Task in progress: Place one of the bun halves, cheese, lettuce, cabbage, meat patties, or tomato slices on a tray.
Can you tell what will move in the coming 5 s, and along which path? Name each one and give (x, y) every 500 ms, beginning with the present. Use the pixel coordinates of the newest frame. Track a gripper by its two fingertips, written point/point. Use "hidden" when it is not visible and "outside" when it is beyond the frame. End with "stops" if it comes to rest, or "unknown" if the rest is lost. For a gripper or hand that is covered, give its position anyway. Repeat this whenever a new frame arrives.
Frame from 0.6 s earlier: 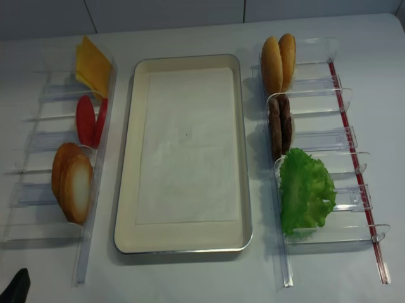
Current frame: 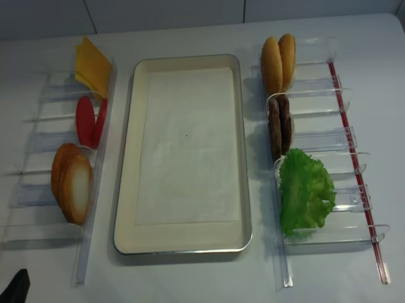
bun half with pale cut face: (77, 189) (77, 189) (77, 189) (77, 189) (77, 189) (77, 189) (78, 188) (92, 183) (114, 174) (137, 165) (161, 166)
black robot gripper: (25, 270)/(19, 275) (39, 259)/(29, 265) (52, 248)/(38, 255) (65, 238)/(48, 245) (74, 222)/(55, 228) (82, 206)/(63, 210) (87, 197)/(68, 200) (99, 191)/(81, 194) (117, 183)/(102, 185) (134, 175)/(122, 177) (156, 174)/(145, 176)

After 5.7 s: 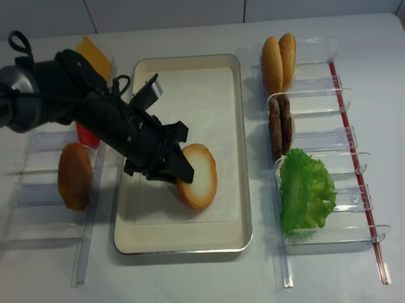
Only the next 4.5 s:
bun half with pale cut face: (196, 177) (192, 178) (188, 180) stops
black robot gripper: (191, 181)/(181, 184) (185, 184)/(174, 186) (182, 186)/(166, 191) (173, 176)/(152, 181) (158, 161)/(132, 165) (118, 179)/(96, 179) (65, 246)/(44, 247) (38, 281)/(10, 271) (34, 286)/(4, 272) (34, 286)/(4, 272)

